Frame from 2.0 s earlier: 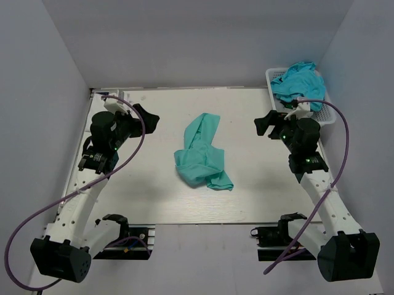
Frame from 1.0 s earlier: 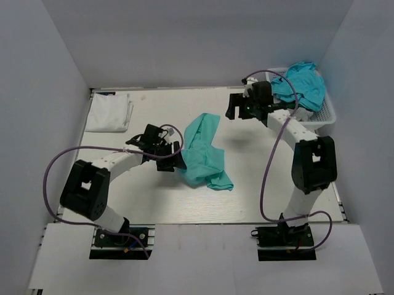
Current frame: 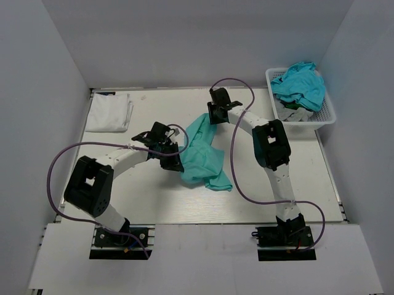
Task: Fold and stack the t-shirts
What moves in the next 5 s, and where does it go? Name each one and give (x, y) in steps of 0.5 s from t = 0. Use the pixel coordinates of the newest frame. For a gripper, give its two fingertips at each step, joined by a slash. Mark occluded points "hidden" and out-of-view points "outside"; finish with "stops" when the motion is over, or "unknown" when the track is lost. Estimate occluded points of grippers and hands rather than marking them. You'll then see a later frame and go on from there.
teal t-shirt: (203, 154) (200, 142) (201, 124) (201, 122) (198, 146) (193, 140) (193, 140) (193, 140) (193, 140) (196, 139) (209, 130)
robot's left gripper: (183, 170)/(183, 170) (176, 151)/(176, 151) (152, 121)/(152, 121) (144, 117)/(145, 117) (153, 132)/(166, 128) (140, 130)/(158, 125) (154, 174)/(172, 170) (169, 174)/(175, 173) (170, 172)/(170, 172) (167, 169)/(167, 169) (151, 114)/(151, 114)
robot's right gripper: (212, 122)/(217, 121) (232, 112)/(232, 112) (280, 86)/(280, 86) (287, 87)/(287, 87) (247, 127)/(255, 128) (243, 122)/(261, 125) (245, 133)/(263, 137) (246, 135)/(264, 139) (248, 127)/(262, 130) (253, 131)/(253, 131) (263, 105)/(263, 105)

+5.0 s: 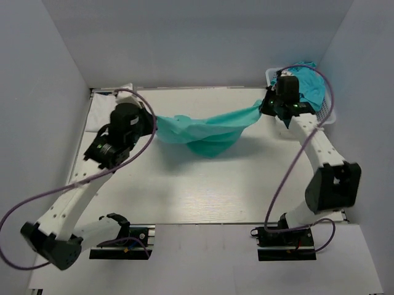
teal t-shirt: (209, 130) (196, 125) (193, 146) (192, 164) (198, 169) (199, 161) (199, 159) (199, 159) (199, 155) (196, 139) (196, 138)
robot's left gripper: (154, 117)/(154, 117) (104, 91)/(104, 91) (54, 106)/(54, 106) (59, 105)/(59, 105) (132, 99)/(132, 99) (135, 97)/(150, 89) (134, 112)/(152, 105) (151, 154)/(167, 146) (152, 144)/(167, 136) (150, 127)/(165, 119) (131, 148)/(149, 138)
robot's right gripper: (261, 108)/(261, 108) (297, 89)/(297, 89) (331, 101)/(331, 101) (320, 112)/(320, 112) (263, 117)/(263, 117) (237, 94)/(253, 98) (241, 117)/(257, 120) (240, 152)/(256, 156) (238, 150)/(254, 154) (233, 137)/(249, 141) (242, 138)/(259, 143)

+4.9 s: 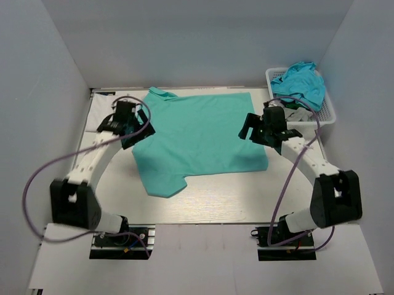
teal t-shirt: (196, 138) (196, 138) (196, 138) (196, 138) (196, 138) (198, 136) (198, 127) (198, 122) stops
robot's left gripper: (134, 143)/(152, 134) (140, 195)/(156, 184) (152, 193)/(157, 190) (155, 192)/(155, 192) (159, 183)/(159, 183) (162, 161)/(162, 161) (157, 129)/(157, 129) (148, 120)/(148, 120) (141, 113)/(154, 102) (140, 127)/(154, 117) (159, 132)/(174, 125)
robot's right gripper: (240, 135)/(257, 140) (257, 149)/(274, 159) (256, 158)/(272, 168) (256, 164)/(270, 173) (257, 163)/(259, 165) (256, 159)/(256, 159) (254, 139)/(254, 139) (253, 126)/(253, 126) (244, 112)/(254, 118) (234, 122)/(249, 127) (229, 128)/(245, 132)

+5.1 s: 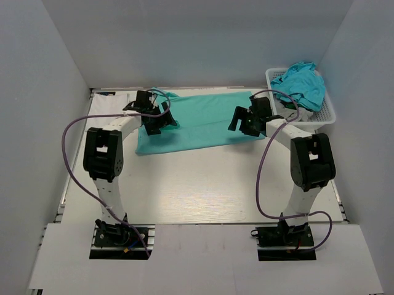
teal t-shirt: (198, 122) (198, 122) (198, 122) (195, 128) (196, 149) (196, 163) stops
robot's left gripper: (161, 132)/(176, 125) (163, 107)/(178, 102) (153, 132)/(169, 128) (145, 151)/(161, 144) (138, 183)/(154, 173) (138, 142)/(154, 132) (141, 129)/(153, 123) (148, 121)/(150, 120) (150, 118)/(150, 118) (150, 119)/(150, 119) (149, 123)/(149, 123)
robot's right gripper: (229, 129)/(244, 133) (229, 129)/(244, 133) (230, 123)/(246, 127) (232, 132)/(247, 135) (235, 171)/(252, 174) (233, 134)/(251, 138) (230, 127)/(246, 132) (233, 128)/(248, 133) (239, 121)/(256, 126) (244, 124)/(259, 130) (251, 127)/(251, 127)

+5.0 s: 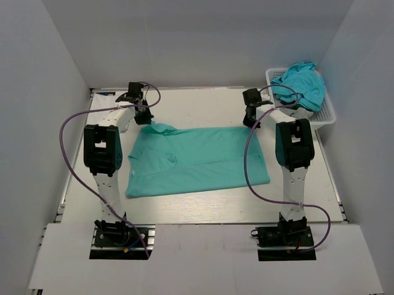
teal t-shirt: (196, 161) (200, 165) (201, 168) (200, 170) (199, 170) (199, 169) (196, 162) (193, 153) (190, 148) stops
robot's left gripper: (149, 123)/(149, 123) (147, 140)/(147, 140) (144, 157)/(144, 157) (139, 185)/(152, 176) (139, 167)/(155, 156) (151, 162)/(165, 152) (168, 116)/(180, 109) (203, 104)/(213, 102) (192, 98)/(205, 93) (166, 71)/(184, 66) (158, 194)/(174, 187)
robot's right gripper: (251, 127)/(251, 127) (254, 130)/(254, 130) (258, 130)/(258, 130) (256, 145)/(268, 147) (248, 133)/(267, 136) (232, 152)/(249, 154) (220, 183)/(236, 179) (193, 208)/(200, 194) (195, 204)/(203, 188) (203, 186)/(219, 176) (210, 190)/(227, 184)

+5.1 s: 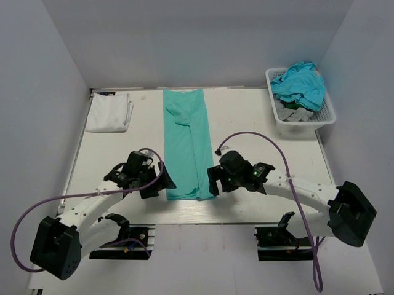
teal t-shirt: (189, 146) (189, 146) (189, 146) (189, 145) (187, 133) (187, 125) stops
robot's left gripper: (159, 194)/(175, 187) (163, 198)/(173, 194) (169, 198)/(169, 197) (170, 197)/(170, 197) (174, 164)/(174, 164) (169, 133)/(169, 133) (169, 124)/(169, 124) (169, 122)/(173, 120) (155, 124)/(170, 115) (156, 159)/(171, 152) (163, 155)/(170, 152)
robot's right gripper: (210, 190)/(227, 184) (209, 198)/(223, 194) (211, 198)/(219, 196) (213, 193)/(213, 193) (202, 163)/(202, 163) (202, 132)/(202, 132) (203, 125)/(203, 125) (198, 120)/(206, 120) (199, 119)/(214, 119) (208, 151)/(222, 150) (203, 149)/(212, 149)

